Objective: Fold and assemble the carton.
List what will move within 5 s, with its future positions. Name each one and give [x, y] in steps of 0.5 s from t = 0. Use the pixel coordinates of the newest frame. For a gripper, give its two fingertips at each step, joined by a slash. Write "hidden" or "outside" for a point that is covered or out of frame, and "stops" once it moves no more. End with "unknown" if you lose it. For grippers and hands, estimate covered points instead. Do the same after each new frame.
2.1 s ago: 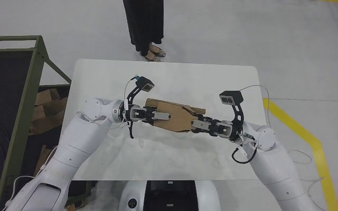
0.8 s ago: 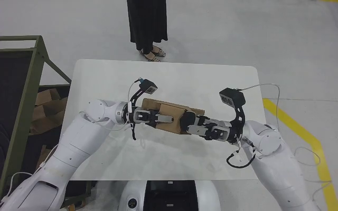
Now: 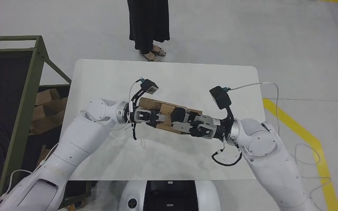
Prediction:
brown cardboard carton: [170, 116] [170, 116] [169, 115] [169, 114] [170, 113] [172, 111] [175, 108] stops
robot's left gripper: [175, 120]/[174, 120] [175, 119]/[175, 119] [176, 120]/[176, 120] [176, 120]/[176, 120] [172, 114]/[172, 114] [168, 112]/[168, 112] [171, 109]/[171, 109] stops
robot's right gripper: [172, 126]/[171, 114] [170, 125]/[170, 113] [165, 126]/[166, 113] [171, 122]/[171, 109] [205, 131]/[201, 104] [218, 142]/[212, 98] [208, 147]/[213, 97] [193, 138]/[210, 91] [187, 131]/[209, 88] [184, 126]/[204, 88] [184, 124]/[204, 88]

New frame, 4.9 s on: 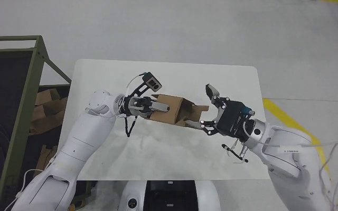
robot's right gripper: [184, 124]/[204, 88] [181, 122]/[202, 86] [180, 120]/[203, 84] [186, 117]/[211, 81] [179, 124]/[204, 85] [178, 127]/[202, 86] [173, 128]/[196, 87] [170, 127]/[193, 86] [184, 121]/[209, 79] [194, 144]/[205, 94] [187, 153]/[192, 105]

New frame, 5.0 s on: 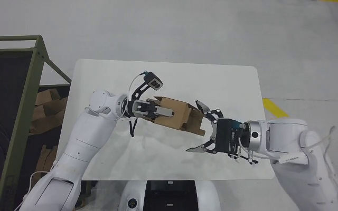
brown cardboard carton: [175, 114] [175, 115] [175, 115] [175, 115] [175, 115] [172, 107] [171, 103] stops
robot's left gripper: [174, 114]/[174, 114] [174, 113]/[174, 113] [174, 115]/[174, 115] [174, 116]/[174, 116] [173, 115]/[173, 115] [170, 106]/[170, 106] [170, 103]/[170, 103] [174, 103]/[174, 103] [176, 105]/[176, 105] [174, 105]/[174, 105] [172, 105]/[172, 105]
robot's right gripper: [187, 153]/[192, 105] [183, 159]/[185, 114] [179, 156]/[182, 115] [175, 151]/[178, 115] [172, 151]/[177, 112] [182, 146]/[189, 101] [196, 125]/[212, 88] [192, 124]/[210, 89] [188, 113]/[216, 86] [190, 106]/[219, 87] [192, 109]/[212, 91]

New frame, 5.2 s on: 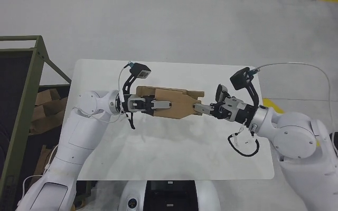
robot's right gripper: [193, 108]/[213, 91] [194, 109]/[208, 93] [197, 111]/[205, 94] [196, 109]/[202, 95] [195, 106]/[199, 97] [193, 106]/[196, 98] [188, 106]/[193, 98] [185, 107]/[189, 100] [183, 109]/[186, 103] [182, 108]/[182, 106] [179, 108]/[179, 107]

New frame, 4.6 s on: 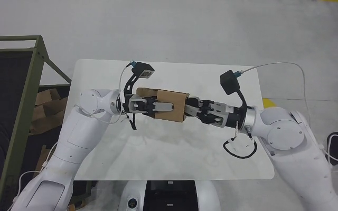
robot's right gripper: [182, 108]/[182, 106] [178, 108]/[178, 107] [174, 109]/[174, 107] [181, 105]/[182, 103] [195, 104]/[196, 103] [192, 108]/[193, 106] [179, 111]/[179, 110] [174, 109]/[174, 108] [174, 106]/[174, 106] [185, 103]/[185, 103] [195, 100]/[195, 100]

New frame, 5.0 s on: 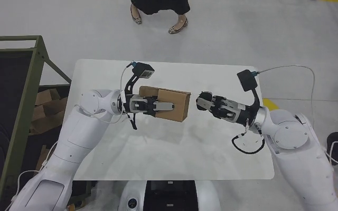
brown cardboard carton: [167, 103] [166, 102] [166, 102] [165, 104] [163, 100] [162, 101] [160, 106] stops
robot's left gripper: [175, 107]/[174, 107] [176, 108]/[176, 108] [176, 108]/[176, 108] [178, 115]/[179, 116] [172, 115]/[172, 115] [168, 116]/[168, 117] [164, 120]/[164, 121] [161, 122]/[161, 122] [162, 119]/[162, 120] [163, 112]/[162, 123] [165, 98]/[164, 128]
robot's right gripper: [195, 100]/[195, 100] [211, 103]/[215, 92] [215, 112]/[221, 90] [215, 112]/[221, 90] [224, 108]/[232, 90] [225, 107]/[234, 90] [225, 107]/[234, 90] [225, 107]/[234, 90] [225, 107]/[234, 90] [225, 107]/[234, 90] [225, 104]/[235, 89]

